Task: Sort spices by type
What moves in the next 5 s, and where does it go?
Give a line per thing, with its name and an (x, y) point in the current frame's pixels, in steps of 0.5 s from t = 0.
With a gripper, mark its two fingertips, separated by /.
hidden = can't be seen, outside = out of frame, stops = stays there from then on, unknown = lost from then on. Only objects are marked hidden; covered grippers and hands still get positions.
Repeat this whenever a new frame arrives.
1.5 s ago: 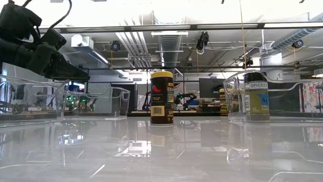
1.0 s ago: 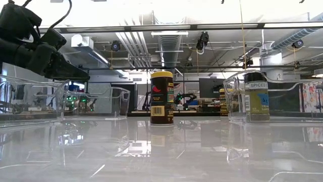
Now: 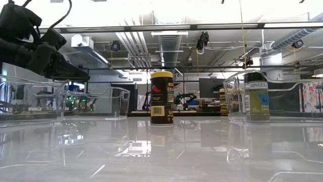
robot's left gripper: (89, 79)/(88, 77) (89, 79)/(88, 77) (89, 79)/(88, 77) (89, 79)/(88, 77) (94, 59)/(92, 66) (95, 50)/(95, 38) (111, 19)/(108, 1) (134, 30)/(136, 10) (145, 48)/(159, 34) (147, 61)/(166, 52) (152, 73)/(175, 65)
robot's right gripper: outside outside outside/(185, 7) (166, 1)/(171, 14) (167, 2)/(168, 10) (172, 12)/(171, 14) (195, 6)/(191, 8) (220, 20)/(214, 20) (232, 10)/(223, 14) (239, 21)/(229, 24) (256, 12)/(239, 17)

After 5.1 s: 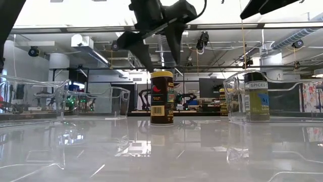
robot's left gripper: (153, 72)/(177, 64) (151, 68)/(171, 69) (162, 56)/(180, 54) (159, 55)/(182, 50) (147, 67)/(170, 64) (150, 77)/(174, 75) (147, 81)/(173, 80) (148, 83)/(175, 81) (147, 83)/(175, 82) (147, 82)/(175, 81) (152, 82)/(171, 81)
robot's right gripper: (259, 12)/(242, 17) (267, 11)/(249, 18) (273, 16)/(254, 23) (272, 16)/(254, 23) (287, 9)/(262, 20) (289, 8)/(265, 19) (291, 13)/(265, 23) (297, 25)/(270, 33) (306, 24)/(277, 33) stops

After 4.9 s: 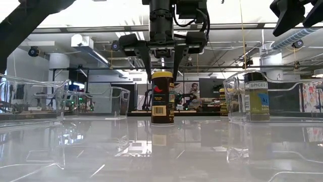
brown seasoning jar with yellow lid: (163, 99) (149, 88) (141, 54) (111, 54) (104, 65) (104, 75) (108, 89) (111, 97) (108, 100) (109, 101) (111, 101)
robot's left gripper: (152, 82)/(171, 81) (145, 72)/(156, 73) (143, 38)/(146, 36) (103, 43)/(102, 44) (104, 62)/(102, 63) (104, 68)/(102, 67) (108, 83)/(106, 82) (111, 87)/(109, 87) (109, 91)/(106, 91) (113, 93)/(109, 92) (114, 93)/(109, 92)
robot's right gripper: (306, 24)/(278, 33) (306, 21)/(278, 33) (281, 6)/(261, 17) (228, 2)/(225, 7) (224, 8)/(223, 14) (222, 20)/(220, 23) (222, 25)/(221, 28) (224, 27)/(222, 31) stops

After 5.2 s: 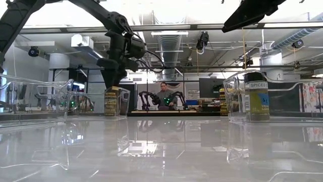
robot's left gripper: (113, 93)/(109, 92) (112, 91)/(109, 90) (112, 91)/(109, 90) (111, 91)/(109, 90) (121, 74)/(121, 72) (130, 73)/(130, 69) (148, 66)/(148, 65) (165, 48)/(164, 47) (171, 69)/(170, 68) (155, 77)/(154, 77) (146, 93)/(144, 93)
robot's right gripper: (224, 27)/(222, 31) (224, 27)/(222, 31) (224, 27)/(222, 31) (224, 27)/(222, 31) (222, 28)/(221, 31) (222, 28)/(221, 32) (222, 43)/(227, 43) (219, 74)/(231, 74) (217, 85)/(234, 86) (217, 90)/(234, 93) (216, 95)/(233, 96)

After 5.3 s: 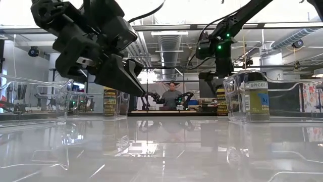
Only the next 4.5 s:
brown seasoning jar with yellow lid: (224, 103) (223, 99) (216, 91) (188, 73) (172, 85) (162, 95) (156, 101) stops
robot's left gripper: (143, 95)/(142, 95) (144, 94)/(142, 93) (137, 82)/(135, 82) (122, 49)/(121, 49) (114, 49)/(114, 49) (115, 51)/(114, 50) (114, 52)/(113, 51) (131, 46)/(134, 39) (140, 37)/(156, 25) (144, 53)/(162, 46)
robot's right gripper: (216, 95)/(233, 97) (218, 95)/(230, 96) (210, 81)/(222, 81) (180, 57)/(192, 59) (158, 72)/(173, 76) (148, 86)/(164, 89) (145, 74)/(167, 79) (174, 12)/(190, 23) outside outside/(225, 5)

